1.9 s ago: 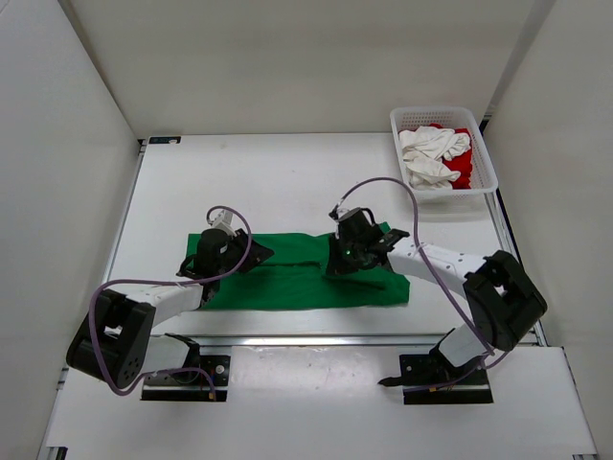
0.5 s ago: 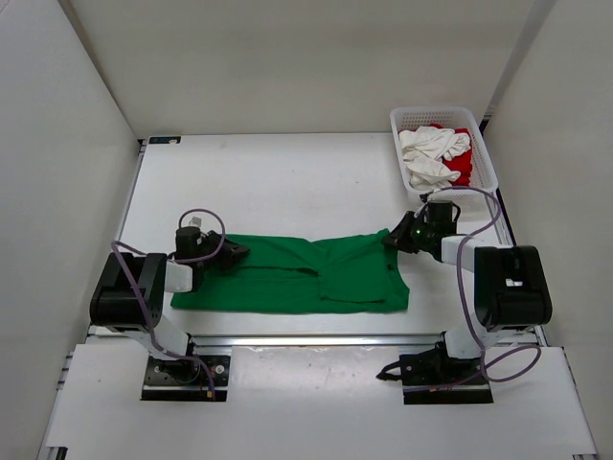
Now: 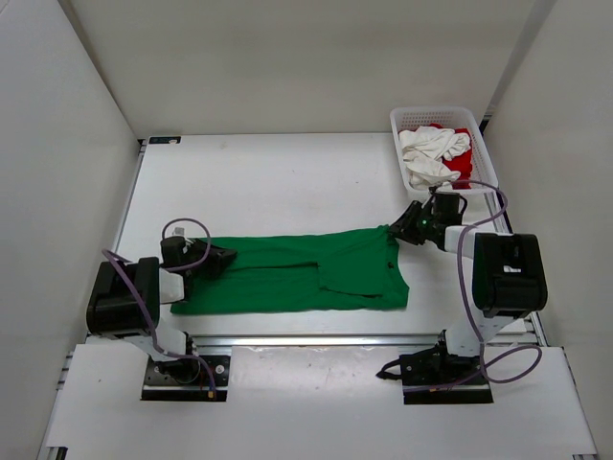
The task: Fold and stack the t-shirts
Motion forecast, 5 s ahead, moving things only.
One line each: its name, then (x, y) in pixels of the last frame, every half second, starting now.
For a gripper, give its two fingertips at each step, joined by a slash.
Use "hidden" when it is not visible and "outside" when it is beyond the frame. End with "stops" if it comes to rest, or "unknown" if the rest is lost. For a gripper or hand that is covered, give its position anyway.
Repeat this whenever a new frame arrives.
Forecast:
green t-shirt: (291, 272) (293, 273) (285, 253) (272, 222) (271, 220) (292, 226) (312, 230) (315, 231) (315, 232) (313, 229) (311, 221)
robot's left gripper: (234, 256)/(236, 251) (265, 229)/(270, 226) (264, 247)/(269, 244) (251, 249)/(259, 244) (244, 245)/(252, 241) (248, 246)/(256, 242) (267, 280)/(279, 278) (264, 301)/(276, 300) (272, 308)/(279, 308) (268, 327)/(268, 327) (274, 256)/(274, 256)
robot's right gripper: (388, 229)/(392, 232) (360, 253)/(360, 253) (319, 202)/(319, 202) (313, 157)/(320, 157) (279, 269)/(288, 268) (288, 260)/(288, 260) (357, 260)/(365, 264) (357, 308)/(363, 310) (356, 314)/(357, 315) (353, 331)/(353, 331) (359, 259)/(359, 259)

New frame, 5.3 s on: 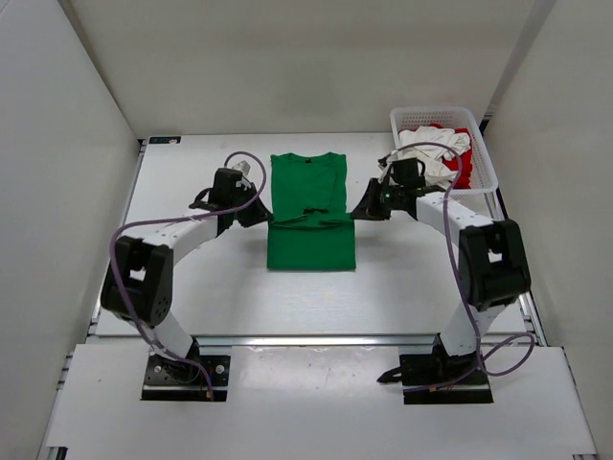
green t-shirt: (310, 212) (310, 207) (310, 207) (310, 207) (307, 208) (307, 208) (306, 208) (307, 211) (308, 223) (309, 246) (318, 228)
robot's left gripper: (272, 216)/(272, 216) (266, 210)/(273, 207) (294, 235)/(299, 234) (288, 256)/(292, 255) (285, 259)/(289, 257) (270, 255)/(276, 252) (260, 268)/(273, 261) (272, 262)/(274, 261) (270, 277)/(270, 276) (261, 269)/(261, 268) (273, 205)/(274, 204)
robot's right gripper: (352, 215)/(352, 215) (351, 208)/(353, 209) (323, 203)/(323, 203) (305, 228)/(305, 228) (310, 169)/(310, 169) (343, 233)/(343, 233) (350, 255)/(356, 256) (347, 257)/(348, 257) (346, 287)/(346, 287) (354, 269)/(354, 269) (369, 201)/(369, 201)

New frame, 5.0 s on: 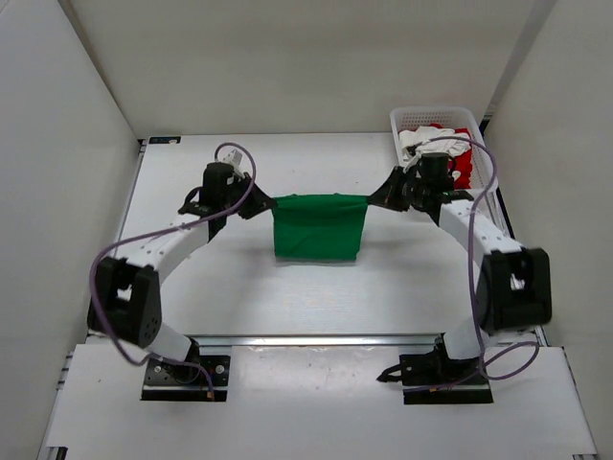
green t-shirt: (319, 226) (308, 216) (307, 216) (307, 217) (312, 217) (295, 202) (226, 173) (209, 172) (192, 171) (177, 171) (173, 171)
robot's left gripper: (274, 202)/(274, 202) (254, 187)/(262, 179) (285, 233)/(290, 230) (266, 235)/(282, 223) (260, 225)/(275, 214) (297, 199)/(297, 199) (170, 186)/(171, 185) (163, 188)/(163, 187) (156, 202)/(154, 181) (191, 177)/(191, 177) (212, 176)/(212, 176)
robot's right gripper: (369, 200)/(369, 200) (359, 164)/(364, 166) (336, 227)/(336, 227) (341, 221)/(342, 221) (334, 224)/(340, 226) (340, 237)/(344, 239) (332, 245)/(336, 246) (331, 253)/(334, 254) (327, 259)/(331, 261) stops

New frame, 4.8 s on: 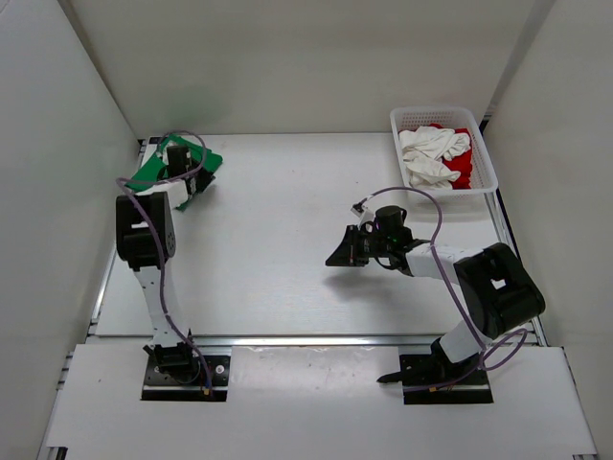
white t-shirt: (432, 156) (432, 156) (432, 156) (432, 156) (432, 156) (431, 158) (428, 150) (391, 144) (336, 224) (317, 260) (317, 258)
robot's left gripper: (213, 176)/(213, 176) (207, 167)/(207, 166) (194, 165)/(196, 163) (282, 167)/(295, 158) (327, 266)/(343, 265) (313, 272)/(326, 270) (312, 267)/(323, 265) (279, 246)/(289, 239) (254, 245)/(264, 237) (248, 256)/(264, 247) (272, 263)/(290, 256)
robot's right gripper: (326, 263)/(326, 263) (329, 260)/(329, 260) (330, 251)/(333, 252) (385, 167)/(385, 167) (425, 162)/(440, 167) (417, 175)/(433, 178) (430, 137)/(430, 137) (398, 38)/(399, 37) (372, 107)/(373, 107) (358, 155)/(363, 157) (337, 298)/(353, 295)

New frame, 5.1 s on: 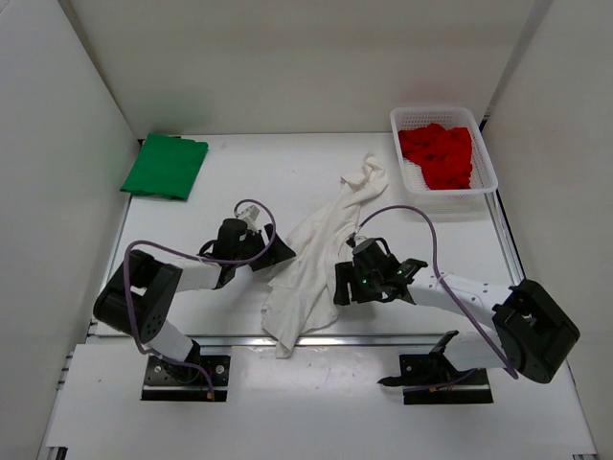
white t-shirt: (317, 258) (317, 259) (317, 250) (316, 241) (315, 238) (292, 174) (302, 252) stops
robot's left gripper: (277, 261)/(295, 254) (290, 254)/(291, 253) (267, 247)/(280, 241) (241, 276)/(259, 266) (263, 264)/(263, 264) (209, 132)/(209, 132) (218, 213)/(231, 207) (206, 263)/(218, 254) (197, 269)/(205, 254) (202, 275)/(211, 259) (206, 268)/(206, 268)
robot's right gripper: (335, 301)/(352, 298) (355, 277)/(355, 277) (402, 251)/(402, 251) (390, 258)/(390, 258) (379, 258)/(379, 258) (387, 137)/(387, 137) (384, 209)/(384, 209) (390, 216)/(390, 216) (378, 219)/(378, 219) stops

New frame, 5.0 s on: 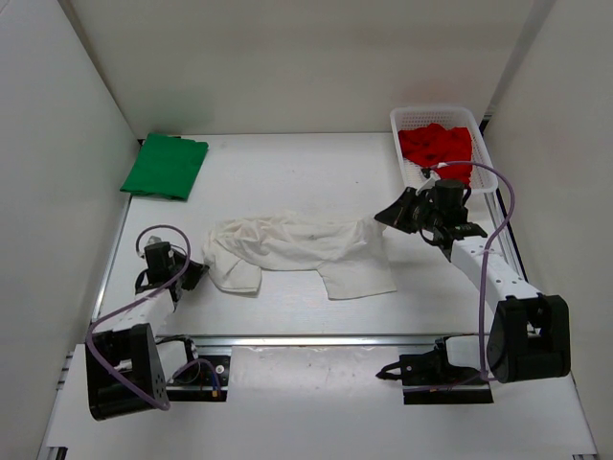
white t-shirt: (303, 253) (302, 247) (295, 243) (295, 243) (296, 243) (295, 239) (287, 181) (292, 193) (289, 218) stops
robot's left gripper: (207, 267)/(207, 267) (205, 119)/(205, 119) (199, 252)/(206, 239) (199, 266)/(204, 254) (207, 256)/(209, 252) (205, 231)/(205, 230) (198, 105)/(199, 104) (184, 238)/(190, 228) (181, 265)/(188, 254) (180, 258)/(186, 241) (186, 245)/(191, 232)
robot's right gripper: (375, 217)/(375, 217) (377, 188)/(377, 188) (378, 219)/(378, 219) (372, 221)/(372, 221) (364, 224)/(364, 224) (368, 217)/(368, 217) (373, 132)/(373, 132) (390, 226)/(390, 226) (390, 230)/(390, 230) (388, 227)/(388, 227) (385, 226)/(385, 226)

